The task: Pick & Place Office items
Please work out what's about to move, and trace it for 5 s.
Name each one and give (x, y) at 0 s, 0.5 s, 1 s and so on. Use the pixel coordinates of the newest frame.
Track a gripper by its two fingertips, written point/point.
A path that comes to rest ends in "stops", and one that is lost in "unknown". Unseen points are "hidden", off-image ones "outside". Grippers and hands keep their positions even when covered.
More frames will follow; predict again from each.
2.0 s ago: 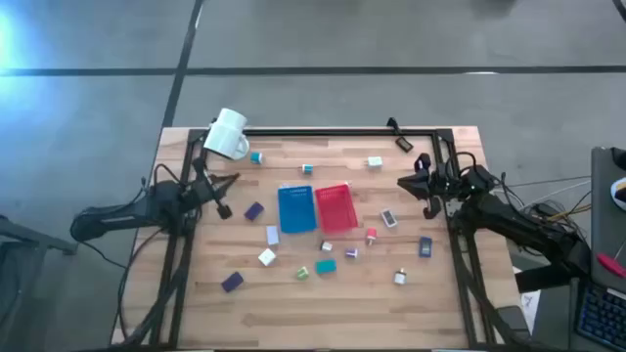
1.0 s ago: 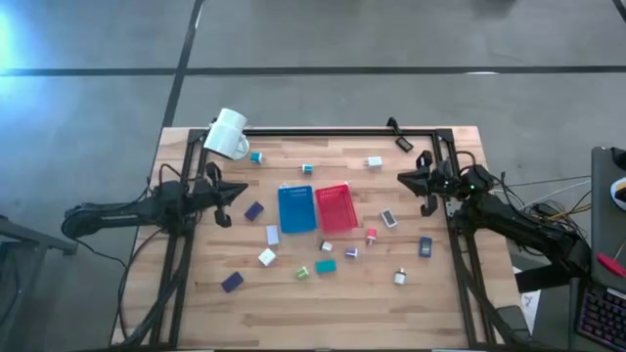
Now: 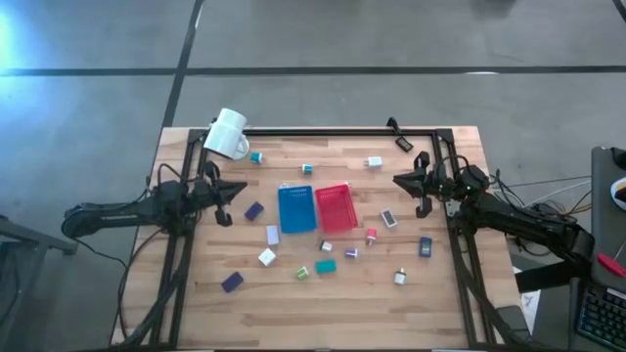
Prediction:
white plug adapter: (375, 161) (375, 161) (375, 161) (375, 161) (375, 161) (375, 161) (375, 161) (375, 161) (374, 161) (372, 153) (388, 163)
robot's right gripper: (393, 179)/(393, 177) (390, 183)/(390, 181) (391, 181)/(391, 179) (382, 171)/(382, 170) (376, 172)/(376, 169) (372, 169)/(371, 155) (375, 168)/(373, 153) (374, 171)/(372, 158) (373, 168)/(372, 160) (359, 157)/(359, 148) (388, 173)/(388, 164)

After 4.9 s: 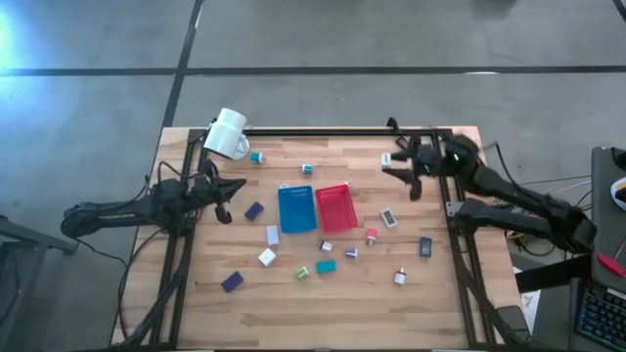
white plug adapter: (385, 160) (401, 171) (396, 171) (381, 181) (350, 191) (341, 197) (337, 203) (334, 208) stops
robot's right gripper: (383, 168)/(383, 159) (397, 177)/(397, 168) (392, 177)/(392, 169) (380, 188)/(379, 179) (349, 200)/(350, 191) (336, 211)/(336, 203) (332, 216)/(332, 206) (332, 216)/(331, 203) (339, 203)/(338, 189) (387, 186)/(387, 183) (395, 189)/(395, 189)

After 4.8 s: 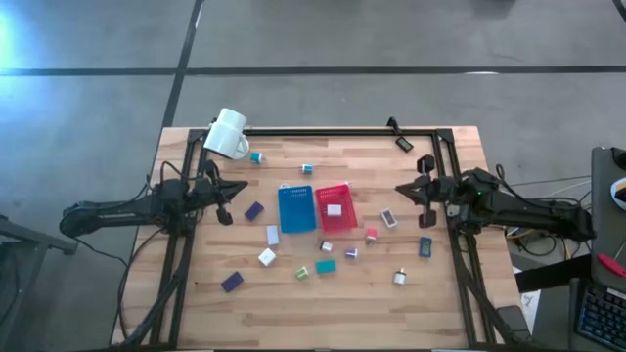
robot's left gripper: (247, 183)/(247, 183) (248, 184)/(248, 184) (248, 185)/(249, 186) (241, 171)/(242, 171) (241, 179)/(241, 179) (248, 191)/(252, 197) (245, 196)/(255, 210) (246, 203)/(257, 217) (249, 205)/(260, 221) (253, 209)/(260, 219) (260, 202)/(264, 210)

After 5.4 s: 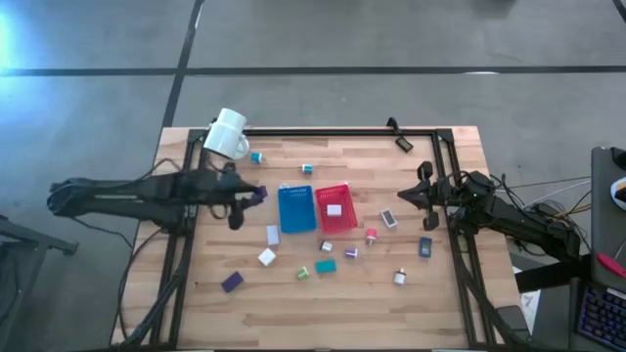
dark purple eraser: (258, 196) (249, 192) (246, 189) (247, 186) (277, 184) hidden hidden hidden (299, 211) stops
robot's left gripper: (261, 189)/(263, 198) (248, 184)/(249, 194) (249, 191)/(250, 200) (249, 180)/(251, 189) (277, 172)/(279, 182) (298, 195)/(300, 204) (301, 207)/(301, 215) (300, 202)/(302, 217) (296, 185)/(295, 206) (256, 170)/(256, 171) (245, 168)/(245, 169)
robot's right gripper: (398, 194)/(398, 194) (398, 191)/(398, 191) (398, 187)/(398, 187) (398, 187)/(398, 187) (397, 186)/(397, 186) (397, 186)/(397, 186) (398, 184)/(398, 184) stops

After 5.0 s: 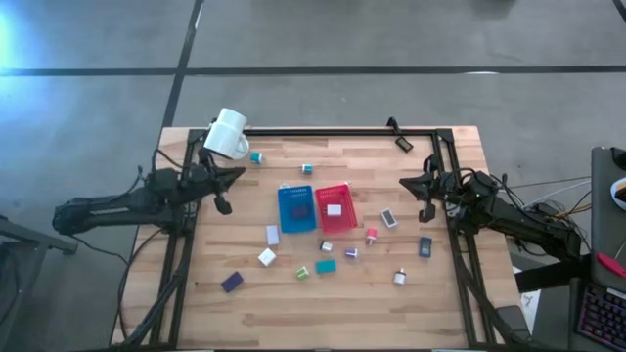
robot's left gripper: (245, 168)/(245, 169) (248, 181)/(248, 181) stops
robot's right gripper: (399, 181)/(399, 181) (400, 180)/(400, 180) (398, 182)/(398, 182) (397, 178)/(397, 178) (383, 194)/(383, 194) (371, 214)/(372, 212) (374, 235)/(376, 222) (371, 239)/(372, 225) (371, 241)/(372, 227) stops

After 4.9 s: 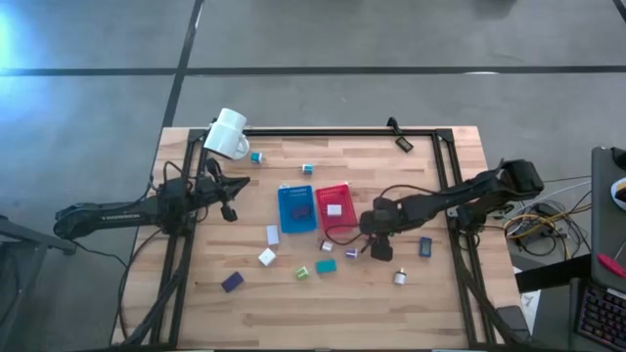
pink and white plug adapter: (371, 236) (371, 236) (371, 224) (372, 213) (377, 202) (398, 198) (400, 196) (376, 196) (352, 195) (345, 196) (342, 199)
robot's right gripper: (369, 241)/(369, 228) (367, 240)/(367, 230) (367, 238)/(367, 231) (365, 230)/(365, 222) (384, 205)/(383, 196) (405, 205)/(404, 195) (405, 201)/(405, 191) (377, 199)/(379, 190) (352, 199)/(354, 191) (336, 209)/(337, 201) (338, 213)/(339, 205)

